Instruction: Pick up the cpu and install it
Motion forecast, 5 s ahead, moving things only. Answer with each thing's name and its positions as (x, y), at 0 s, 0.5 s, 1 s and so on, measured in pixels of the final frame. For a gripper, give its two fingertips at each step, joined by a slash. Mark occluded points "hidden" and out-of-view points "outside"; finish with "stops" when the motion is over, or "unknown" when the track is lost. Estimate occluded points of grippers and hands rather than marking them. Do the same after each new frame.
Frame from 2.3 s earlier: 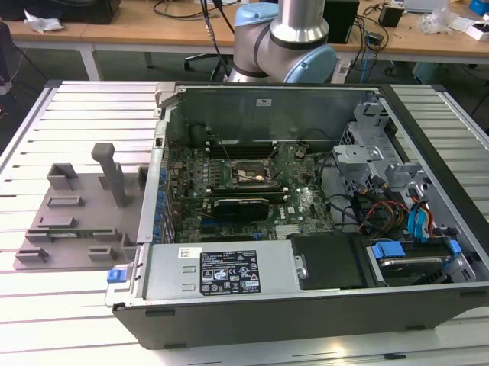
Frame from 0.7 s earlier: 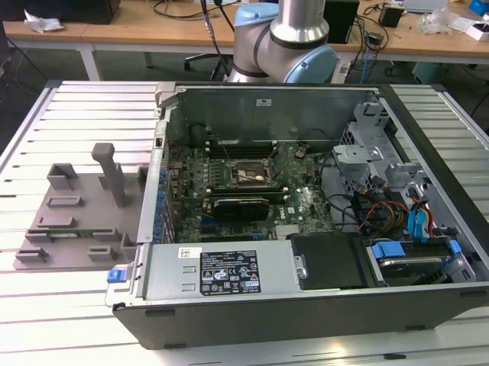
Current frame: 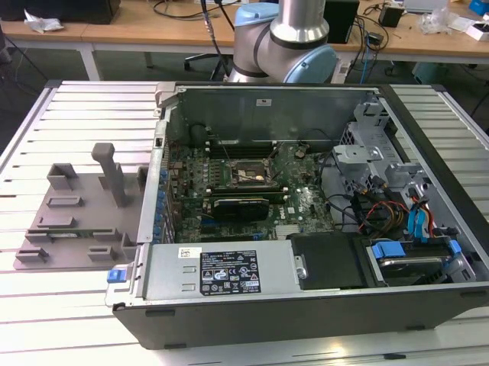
silver square CPU: hidden hidden hidden (1, 88) (9, 88) (20, 88) (31, 88) (34, 88) (37, 88) (44, 88) (51, 88)
gripper: (2, 99)/outside (2, 98)/outside (5, 97)/outside (24, 97)/outside (41, 98)/(2, 98) (57, 98)/(17, 98) (64, 98)/(25, 99) (67, 98)/(28, 99) (69, 98)/(30, 99) (73, 98)/(35, 99) (82, 98)/(44, 99)

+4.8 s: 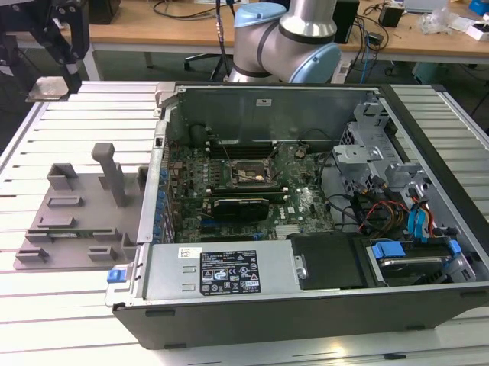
silver square CPU: (48, 88) (56, 88) (65, 89) (75, 89) (87, 90) (98, 90) (110, 91) (122, 91) (136, 92) (153, 93) (171, 94)
gripper: (79, 98)/(41, 99) (87, 98)/(49, 99) (93, 98)/(56, 99) (102, 98)/(65, 99) (114, 99)/(78, 99) (125, 99)/(89, 100) (139, 100)/(103, 101) (148, 100)/(112, 101) (156, 101)/(121, 101) (185, 102)/(151, 103) (194, 103)/(160, 104)

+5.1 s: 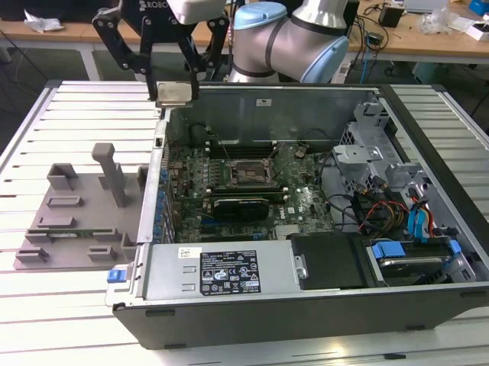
silver square CPU: (174, 94) (182, 97) (191, 100) (198, 103) (202, 105) (209, 110) (213, 115) (216, 119) (217, 123) (218, 126) (219, 128)
gripper: (195, 103)/(161, 104) (201, 105)/(168, 106) (209, 107)/(176, 108) (215, 110)/(183, 111) (219, 112)/(188, 113) (225, 115)/(194, 116) (229, 121)/(199, 122) (232, 125)/(202, 126) (233, 129)/(203, 130) (233, 131)/(204, 132) (234, 133)/(205, 135)

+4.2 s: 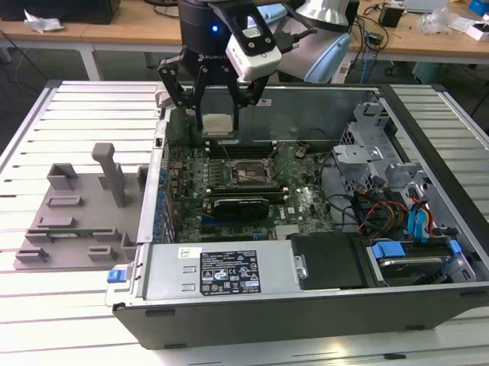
silver square CPU: (218, 125) (219, 127) (219, 129) (220, 130) (221, 132) (223, 134) (224, 136) (227, 139) (228, 141) (232, 143) (236, 144)
gripper: (233, 130)/(203, 131) (233, 132)/(204, 133) (234, 134)/(205, 135) (235, 135)/(207, 137) (236, 137)/(208, 138) (238, 139)/(209, 140) (239, 141)/(211, 142) (241, 143)/(213, 144) (243, 145)/(215, 147) (245, 148)/(217, 149) (249, 149)/(222, 150)

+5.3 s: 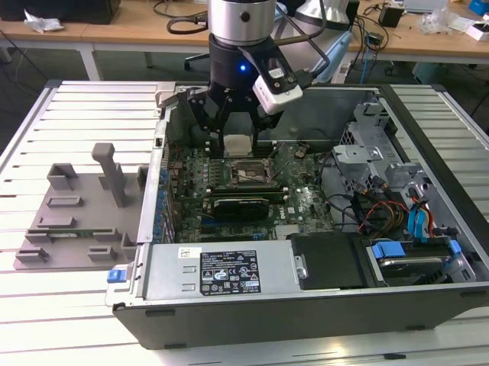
silver square CPU: (238, 146) (239, 147) (240, 148) (241, 150) (243, 153) (244, 154) (244, 155) (244, 156) stops
gripper: (251, 149)/(224, 150) (252, 151)/(226, 152) (254, 153)/(227, 154) (254, 154)/(228, 155) (256, 156)/(229, 158) (256, 158)/(230, 159) (257, 158)/(231, 160) stops

